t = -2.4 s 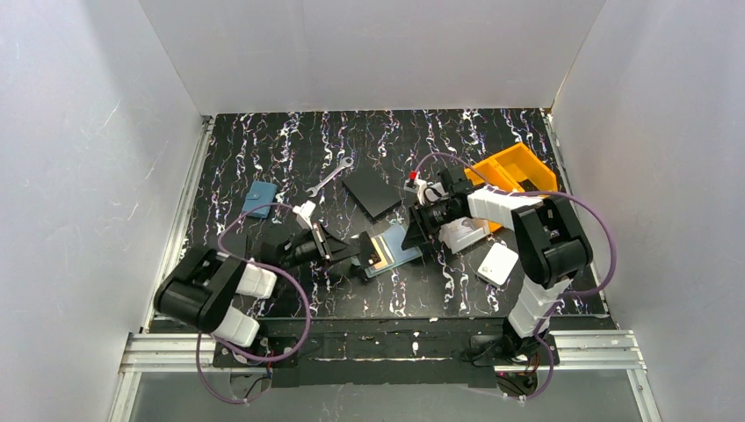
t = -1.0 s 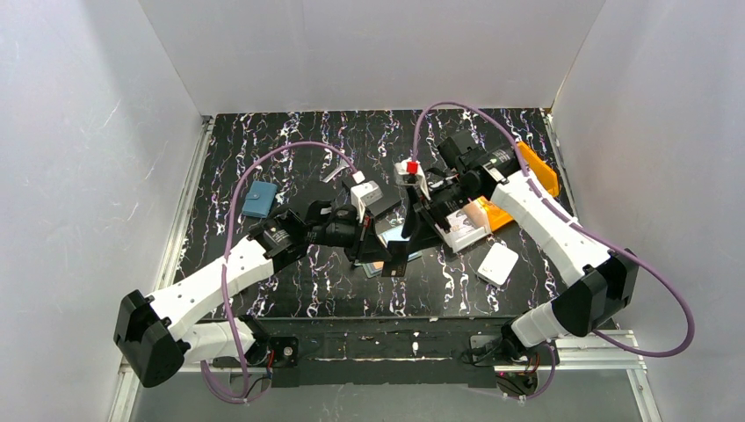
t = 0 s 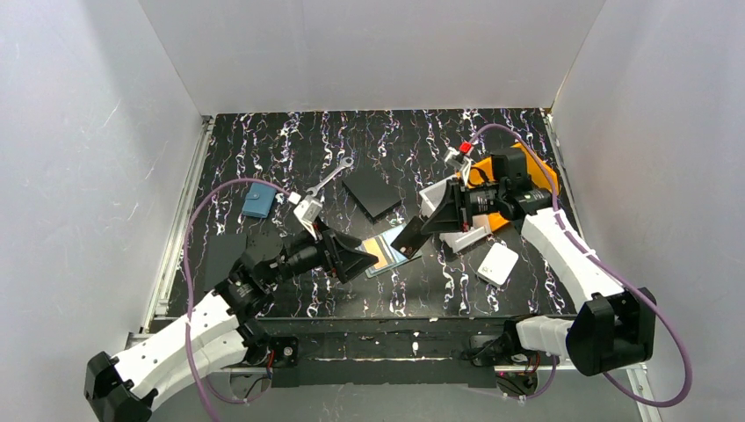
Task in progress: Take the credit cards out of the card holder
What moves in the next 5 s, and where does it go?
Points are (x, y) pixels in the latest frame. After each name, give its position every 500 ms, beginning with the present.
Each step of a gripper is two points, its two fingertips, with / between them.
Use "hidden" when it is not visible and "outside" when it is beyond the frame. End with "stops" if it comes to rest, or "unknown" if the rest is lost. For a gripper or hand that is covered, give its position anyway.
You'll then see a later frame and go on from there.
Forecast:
black credit card: (410, 238) (412, 219) (412, 218) (411, 221) (404, 238) (394, 254) (395, 253) (399, 252) (464, 211) (536, 169) (537, 176)
robot's left gripper: (362, 242)/(378, 256) (383, 238)/(396, 241) (401, 229)/(406, 229) (408, 228)/(408, 228) (395, 249)/(395, 249) (381, 262)/(381, 263) (385, 258)/(385, 258) (378, 247)/(388, 259) (333, 236)/(357, 261) stops
robot's right gripper: (420, 229)/(420, 229) (424, 213)/(424, 213) (424, 211)/(424, 211) (423, 212)/(423, 212) (425, 215)/(426, 195) (413, 257)/(405, 234) (403, 257)/(400, 246) (403, 249)/(403, 249) (501, 176)/(501, 176) (553, 166)/(553, 166) (538, 180)/(538, 180)

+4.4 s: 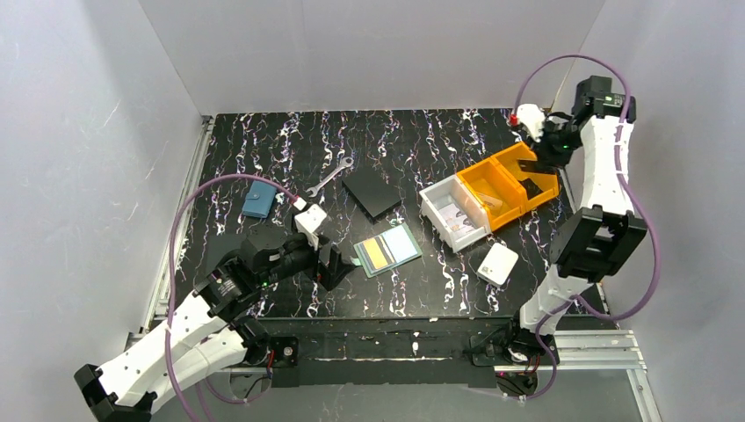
black credit card: (536, 167) (537, 174) (535, 187) (531, 203) (526, 208) (524, 205) (523, 210) stops
joined orange and white bins: (490, 196) (490, 196) (490, 197) (485, 205) stops
robot's left gripper: (329, 240)/(355, 265) (329, 242)/(354, 267) (329, 241)/(354, 266) (330, 242)/(355, 266) (330, 242)/(355, 266) (330, 242)/(355, 266) (330, 242)/(355, 266) (330, 242)/(355, 266) (334, 248)/(359, 268) (348, 265)/(370, 265) (353, 271)/(375, 265)
robot's right gripper: (537, 165)/(537, 165) (547, 172)/(547, 172) (536, 188)/(536, 188) (527, 213)/(527, 213) (533, 199)/(533, 199) (527, 199)/(527, 199) (525, 207)/(525, 207) (524, 210)/(525, 208) (529, 182)/(535, 174) (492, 202)/(500, 183) (421, 256)/(421, 235)

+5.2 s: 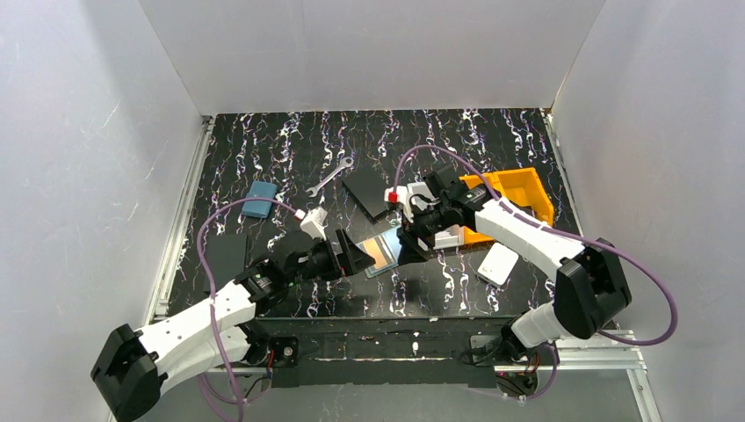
robot's left gripper: (352, 264)/(373, 259) (355, 257)/(374, 251) (360, 256)/(378, 250) (366, 254)/(385, 248) (365, 258)/(383, 252) (359, 260)/(377, 254) (357, 264)/(372, 258) (350, 266)/(365, 260) (348, 259)/(363, 255) (354, 255)/(365, 252) (358, 255)/(369, 252)
robot's right gripper: (397, 263)/(399, 244) (388, 251)/(393, 236) (384, 237)/(391, 228) (391, 234)/(393, 231) (390, 245)/(392, 243) (387, 248)/(389, 247) (382, 254)/(389, 249) (373, 261)/(378, 258) (381, 250)/(383, 249) stops

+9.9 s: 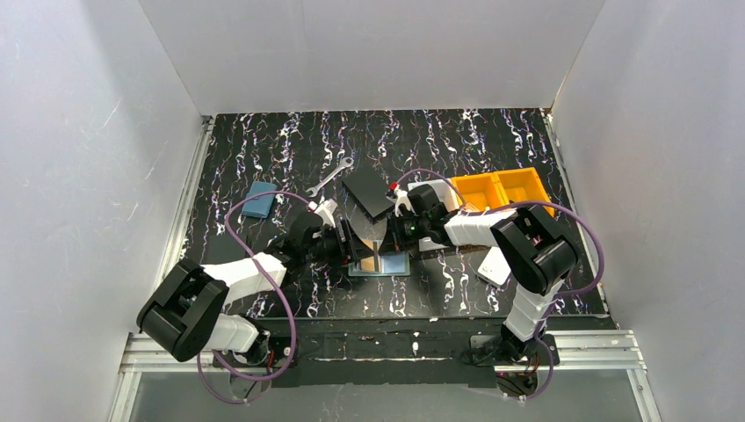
light blue card holder: (380, 258) (380, 258) (380, 258) (377, 258) (381, 247) (380, 239) (381, 237) stops
gold credit card: (368, 256) (369, 255) (369, 255) (367, 256) (367, 247) (366, 240) stops
robot's left gripper: (360, 257)/(373, 252) (359, 258)/(372, 253) (367, 258)/(369, 257) (363, 262)/(364, 261) (365, 249)/(366, 248) (364, 245)/(365, 245) (366, 243)/(367, 243) (367, 241)/(367, 241) (367, 242)/(367, 242) stops
robot's right gripper: (380, 251)/(380, 251) (380, 251)/(380, 251) (380, 251)/(380, 251) (385, 237)/(392, 229) (377, 252)/(380, 247) (378, 248)/(382, 245) (377, 238)/(379, 237) stops

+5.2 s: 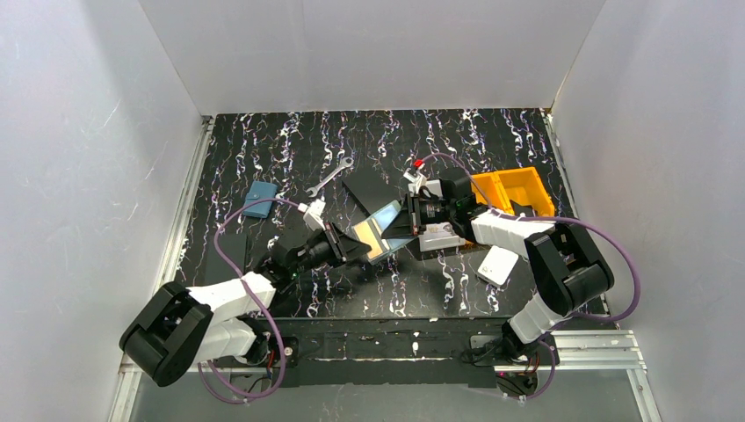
light blue card holder: (382, 233) (380, 233) (380, 237) (381, 240) (382, 235) (380, 229) (380, 230) (380, 232) (376, 246) (372, 260) (372, 260)
gold credit card: (368, 240) (366, 240) (366, 243) (368, 244) (369, 240) (369, 237) (373, 235) (377, 233) (384, 234) (391, 235) (398, 235)
robot's left gripper: (369, 247)/(371, 247) (366, 246)/(366, 246) (365, 251)/(366, 251) (367, 250)/(367, 250) (369, 246)/(369, 246) (369, 243)/(370, 243) (367, 241)/(367, 240) (363, 243)/(363, 243) (360, 256)/(360, 256) (355, 264)/(359, 260) (329, 250)/(343, 247)
robot's right gripper: (381, 235)/(381, 235) (383, 232)/(383, 232) (382, 233)/(382, 233) (379, 241)/(383, 240) (375, 235)/(378, 234) (378, 230)/(378, 230) (382, 228)/(382, 228) (388, 227)/(388, 227) (394, 232)/(394, 232) (402, 230)/(402, 230) (408, 229)/(408, 229)

